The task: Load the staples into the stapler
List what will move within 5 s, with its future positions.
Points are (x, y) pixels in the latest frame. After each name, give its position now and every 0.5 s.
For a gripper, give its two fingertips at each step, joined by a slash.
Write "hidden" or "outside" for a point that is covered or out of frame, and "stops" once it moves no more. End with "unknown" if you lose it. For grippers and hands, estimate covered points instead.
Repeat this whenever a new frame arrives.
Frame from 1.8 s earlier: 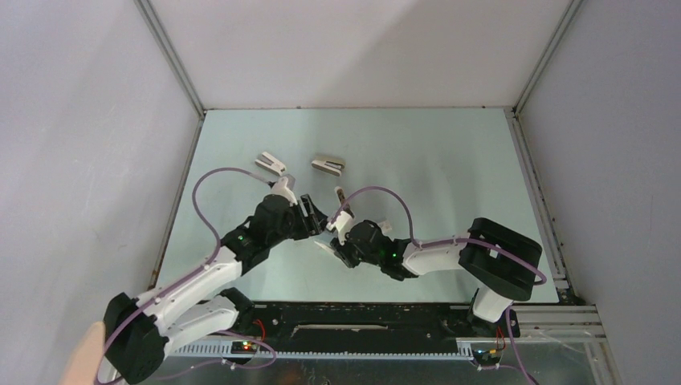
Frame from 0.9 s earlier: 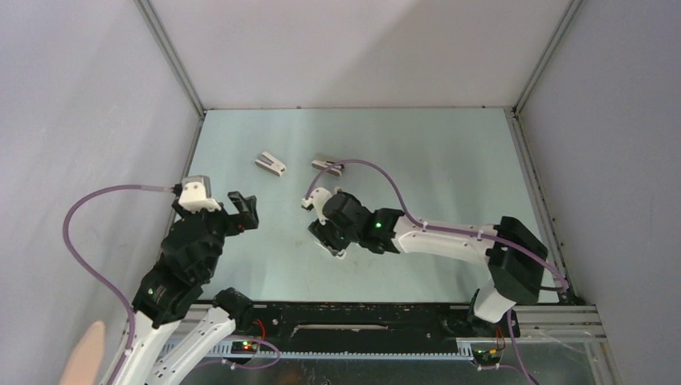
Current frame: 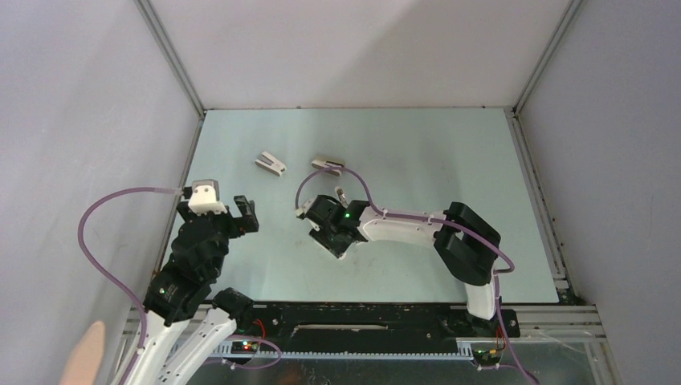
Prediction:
light blue stapler: (330, 245) (330, 245) (344, 208) (400, 177) hidden hidden (416, 183) stops
robot's right gripper: (335, 251)/(340, 244) (335, 252)/(341, 245) (348, 218)/(354, 212) (413, 185)/(422, 183) (415, 192)/(426, 189) (393, 189)/(406, 184) (362, 221)/(371, 216) (357, 232)/(363, 229) stops

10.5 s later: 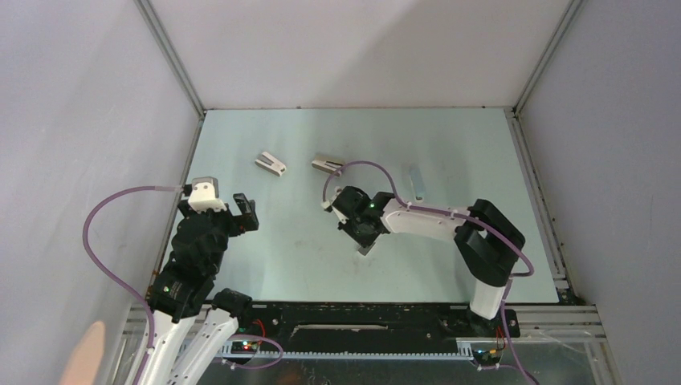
robot's right gripper: (364, 243)/(365, 241) (356, 213)/(358, 212) (344, 204)/(346, 202) (345, 203)/(347, 202) (346, 204)/(348, 203) (347, 207)/(350, 205) (347, 204)/(354, 201) (347, 201)/(354, 198) (349, 208)/(355, 205) (345, 208)/(354, 203) (349, 213)/(353, 211)

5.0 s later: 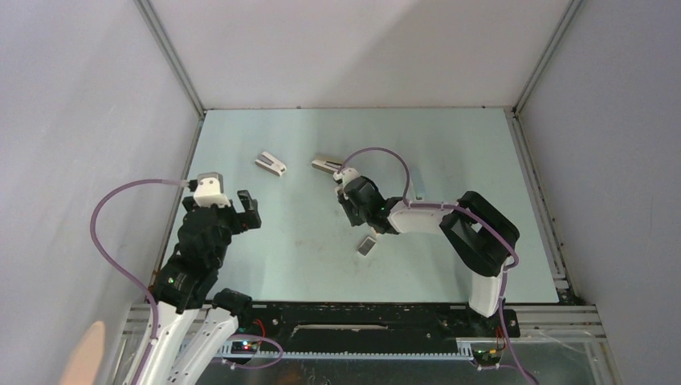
small white stapler: (346, 205) (340, 220) (334, 227) (335, 227) (336, 227) (337, 230) stops
robot's left gripper: (220, 204)/(255, 200) (251, 208)/(280, 201) (298, 216)/(315, 205) (322, 211)/(327, 207) (335, 222)/(340, 219) (325, 220)/(334, 216) (268, 201)/(294, 195) (213, 204)/(248, 198) stops
robot's right gripper: (349, 214)/(353, 211) (349, 227)/(351, 225) (340, 238)/(343, 236) (339, 238)/(341, 236) (338, 238)/(340, 236) (341, 242)/(349, 234) (337, 229)/(345, 221) (336, 227)/(343, 220) (344, 239)/(350, 234) (340, 231)/(346, 223) (335, 230)/(340, 220)

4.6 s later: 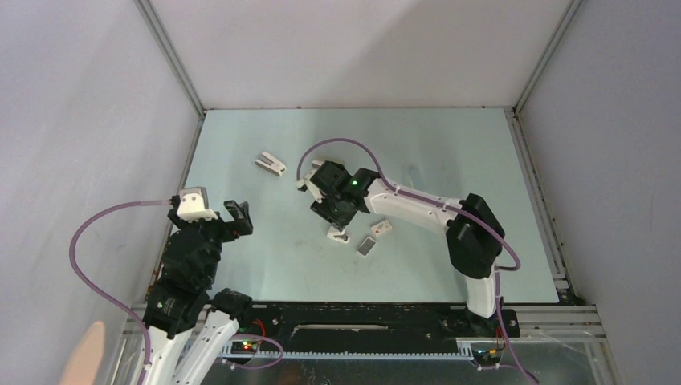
small white stapler: (337, 235) (337, 235) (337, 235) (340, 230) (355, 215) (392, 187) (400, 188) stops
robot's left gripper: (210, 207)/(245, 202) (211, 207)/(246, 202) (211, 207)/(246, 202) (211, 207)/(247, 202) (211, 207)/(246, 202) (212, 207)/(247, 202) (211, 207)/(246, 202) (208, 208)/(243, 202) (170, 213)/(207, 201) (157, 222)/(192, 207) (177, 211)/(211, 198)
robot's right gripper: (336, 226)/(343, 217) (336, 234)/(341, 225) (341, 238)/(344, 233) (342, 239)/(345, 234) (354, 216)/(358, 212) (394, 190)/(400, 188) (397, 191)/(407, 189) (410, 157)/(435, 154) (476, 175)/(516, 180) (503, 197)/(542, 207) (505, 199)/(544, 209)

